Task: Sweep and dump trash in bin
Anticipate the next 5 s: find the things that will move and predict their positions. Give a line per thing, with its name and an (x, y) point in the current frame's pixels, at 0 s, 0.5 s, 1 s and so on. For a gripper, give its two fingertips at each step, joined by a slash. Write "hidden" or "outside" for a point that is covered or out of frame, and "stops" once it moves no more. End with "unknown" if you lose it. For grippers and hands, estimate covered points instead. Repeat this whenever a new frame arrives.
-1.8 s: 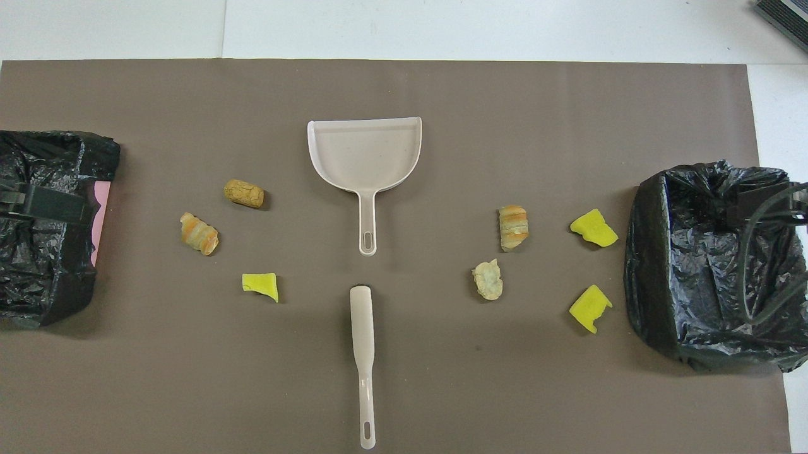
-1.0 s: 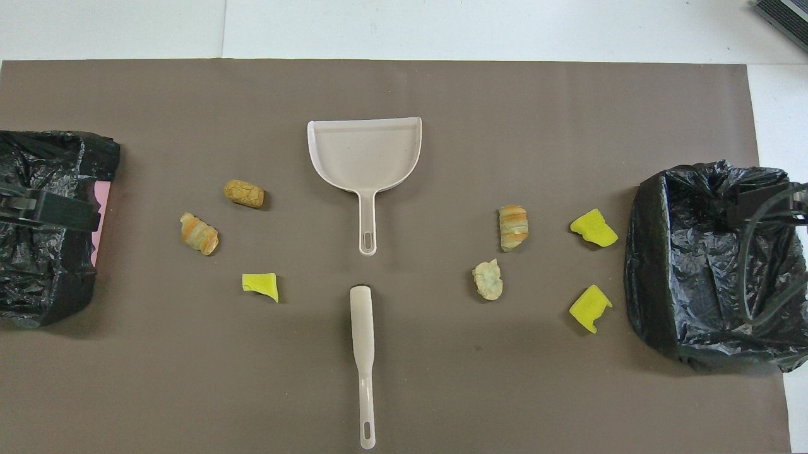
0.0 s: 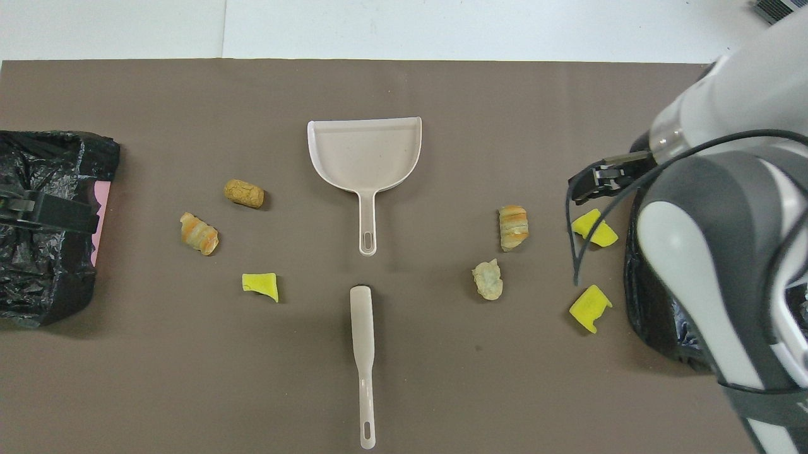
beige dustpan: (365, 170) (365, 170) (365, 170) (365, 170) (365, 170) (365, 170) (375, 170) (375, 170) (379, 168) (412, 141) (418, 193)
beige hand brush: (364, 362) (364, 362) (364, 362) (364, 362) (364, 362) (364, 362) (364, 362) (364, 362) (370, 360) (321, 326) (226, 258)
robot's left gripper: (90, 223)/(14, 213) (170, 277)/(96, 269) (304, 367)/(239, 362) (358, 400)/(301, 395) (384, 417)/(333, 414) (386, 414)/(349, 412) (378, 412)/(358, 411) (377, 410)/(360, 409) (374, 408)/(360, 407) (326, 370)/(311, 372) (242, 303)/(227, 306)
robot's right gripper: (633, 188)/(572, 197) (497, 196)/(442, 203) (439, 194)/(388, 192) (398, 212)/(350, 210) (398, 215)/(356, 214) (391, 221)/(360, 221) (383, 221)/(367, 221) (386, 219)/(367, 218) (395, 209)/(379, 210) (447, 185)/(432, 191) (468, 211)/(457, 223)

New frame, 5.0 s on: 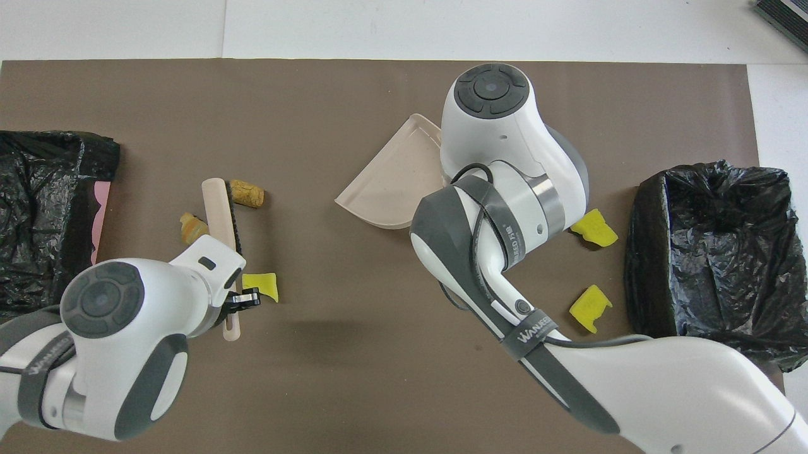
beige dustpan: (418, 194) (397, 239) (399, 250) (400, 251) (396, 253) (396, 253) (398, 253) (400, 256) (397, 257) (390, 262) (390, 262)
beige hand brush: (223, 256) (160, 235) (164, 239) (175, 237) (221, 230) (313, 264) (346, 283) (296, 297) (248, 310) (229, 309) (252, 300)
brown nugget: (245, 193) (245, 193) (245, 193) (248, 194) (265, 199) (355, 238) (387, 248) (390, 249) (386, 250) (379, 255) (379, 254)
striped bread piece: (198, 233) (198, 233) (198, 233) (207, 234) (250, 235) (334, 263) (373, 286) (380, 291) (376, 293) (370, 298) (371, 298)
yellow sponge scrap: (261, 285) (261, 285) (261, 285) (261, 285) (261, 285) hidden hidden hidden (261, 285) (261, 285) (278, 282)
robot's left gripper: (239, 301)/(224, 304) (177, 278)/(162, 282) (184, 276)/(169, 279) (196, 270)/(181, 270) (234, 281)/(220, 277) (307, 311)/(294, 307) (345, 328)/(332, 326) (299, 346)/(283, 346) (247, 346)/(231, 350) (257, 343)/(242, 349) (298, 331)/(285, 336)
robot's right gripper: (467, 212)/(457, 224) (457, 240)/(453, 256) (460, 245)/(459, 260) (458, 246)/(458, 261) (457, 248)/(456, 263) (457, 248)/(456, 263) (458, 248)/(457, 263) (460, 244)/(461, 259) (450, 247)/(451, 262) stops

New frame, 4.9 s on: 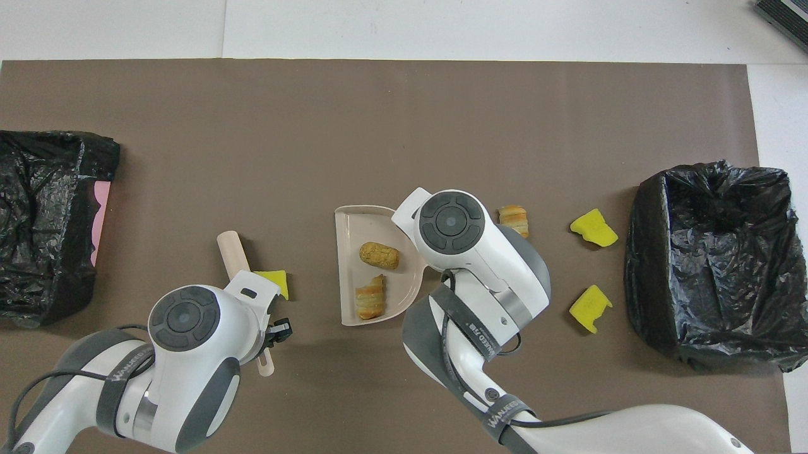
beige dustpan: (390, 262) (391, 262) (391, 262) (407, 246) (433, 226) (517, 197) (616, 186) (741, 218) (793, 242) (790, 261) (798, 266)
beige hand brush: (246, 301) (300, 292) (334, 287) (327, 297) (326, 313) (349, 357) (358, 379) stops
brown nugget: (379, 255) (381, 253) (383, 251) (399, 235) (426, 216) (510, 187) (609, 174) (723, 203) (783, 225) (751, 242) (700, 262)
striped bread piece: (370, 298) (380, 298) (388, 298) (402, 282) (426, 263) (508, 239) (605, 230) (720, 259) (780, 279) (765, 295) (728, 299)
yellow sponge scrap: (271, 282) (324, 278) (365, 275) (379, 260) (403, 241) (484, 213) (581, 202) (692, 230) (751, 252) (723, 283) (719, 283)
robot's left gripper: (291, 332)/(277, 337) (355, 323)/(342, 327) (352, 328)/(338, 331) (335, 334)/(321, 337) (338, 355)/(323, 357) (366, 409)/(351, 412) (372, 430)/(358, 432) (373, 427)/(359, 428) (376, 428)/(354, 429) (391, 386)/(341, 383) (322, 283)/(264, 276)
robot's right gripper: (449, 248)/(451, 263) (449, 248)/(451, 263) (450, 248)/(452, 263) (453, 245)/(454, 261) (495, 218)/(494, 234) (593, 190)/(593, 207) (701, 179)/(701, 197) outside outside outside outside

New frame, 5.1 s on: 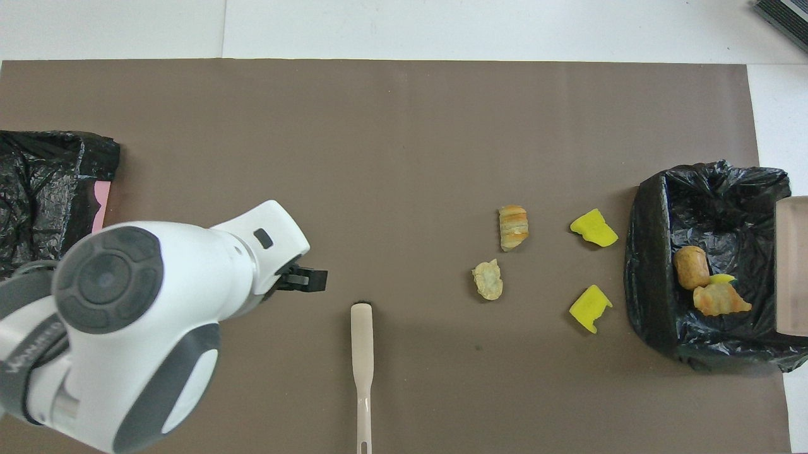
beige dustpan: (800, 266) (726, 240) (637, 214) (542, 197) (480, 173) (431, 176) (375, 187) stops
striped bread piece: (721, 299) (711, 301) (704, 303) hidden (704, 303) stops
robot's left gripper: (300, 269)/(240, 260) (157, 225)/(81, 210) (133, 204)/(55, 191) (122, 201)/(42, 190) (127, 208)/(48, 195) (112, 206)/(32, 195) (107, 205)/(26, 196) (107, 205)/(26, 197) (128, 194)/(51, 184) (246, 194)/(183, 184) (339, 218)/(287, 209)
robot's right gripper: outside outside (716, 212)/(713, 231) (602, 222)/(592, 236) (524, 219)/(510, 228) (448, 228)/(433, 230) (374, 243)/(359, 241) (397, 229)/(351, 223) (413, 269)/(361, 266) (402, 352)/(350, 352) (398, 401)/(349, 401)

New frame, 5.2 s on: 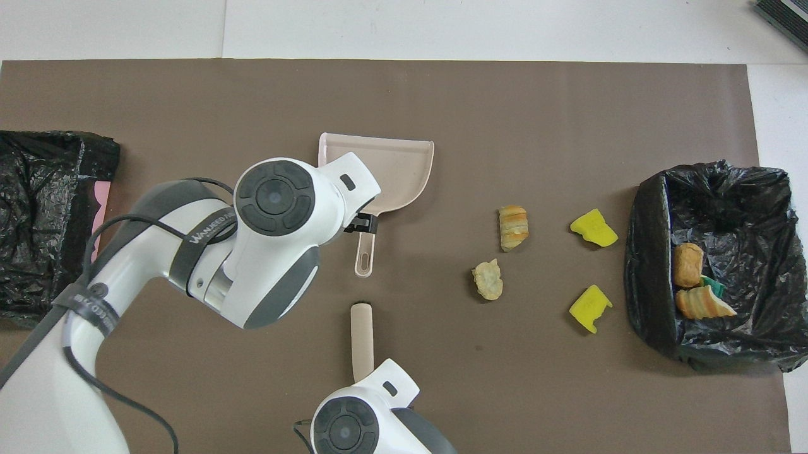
beige dustpan: (374, 185) (374, 185) (375, 185) (364, 188) (348, 200) (346, 221) (353, 244) (360, 256) stops
beige hand brush: (362, 378) (362, 378) (391, 362) (464, 332) (542, 312) (585, 311) (595, 330) (562, 325) (508, 301) (462, 298) (434, 293)
striped bread piece: (513, 227) (513, 227) (513, 227) (513, 227) (513, 227) (513, 227) (513, 227) (509, 222) (499, 213) (490, 207) (490, 207)
pale food lump: (487, 280) (487, 280) (487, 280) (487, 280) (487, 280) (487, 280) (487, 280) (487, 280) (474, 284) (425, 291) (369, 288)
yellow sponge scrap: (590, 308) (590, 308) (590, 308) (590, 308) (590, 308) hidden (582, 299) (549, 283) (488, 261) (434, 259) (387, 263)
robot's left gripper: (372, 228)/(323, 221) (385, 239)/(339, 231) (373, 241)/(352, 238) (358, 236)/(343, 232) (296, 245)/(285, 233) (294, 260)/(288, 245) (296, 276)/(292, 261) (300, 279)/(297, 263) stops
robot's right gripper: (394, 417)/(347, 418) (380, 418)/(359, 419) (393, 403)/(379, 402) (456, 368)/(442, 364) (542, 341)/(527, 336) (592, 377)/(578, 371) (620, 396)/(605, 390) (558, 358)/(544, 356) (505, 328)/(492, 330) (434, 337)/(421, 339) (451, 318)/(437, 319)

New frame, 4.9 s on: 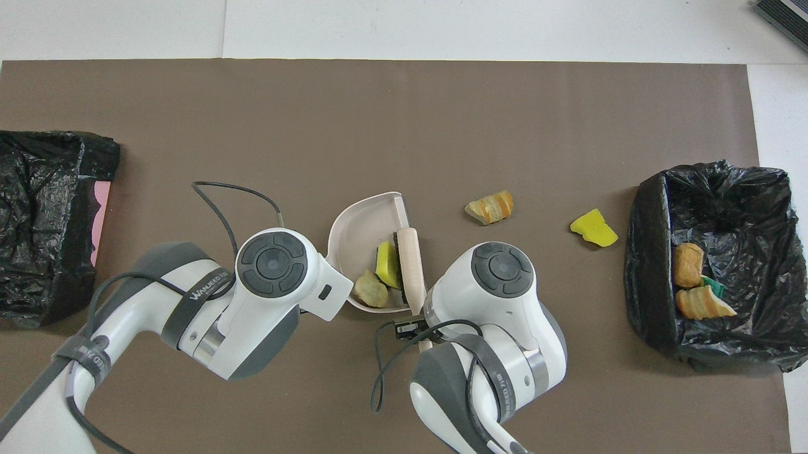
beige hand brush: (418, 301) (481, 268) (585, 249) (644, 244) (578, 252) (484, 262) (471, 265) (462, 267) (471, 263) (480, 270) (470, 284)
striped bread piece: (490, 207) (490, 207) (490, 207) (490, 207) (489, 207) (429, 213) (419, 215) (381, 218) stops
yellow sponge scrap: (593, 228) hidden (593, 228) (591, 228) (545, 225) (450, 239) (435, 243) (413, 240) stops
yellow sponge scrap: (388, 264) (387, 260) (386, 259) (386, 259) (386, 258) (385, 254) (384, 253) (373, 250) stops
robot's right gripper: (432, 326)/(419, 327) (513, 295)/(499, 296) (623, 273)/(609, 273) (645, 278)/(631, 279) (568, 280)/(556, 284) (491, 294)/(480, 298) (448, 321)/(437, 326) (478, 303)/(467, 307) (507, 289)/(495, 294) (501, 303)/(488, 307) (482, 323)/(471, 328)

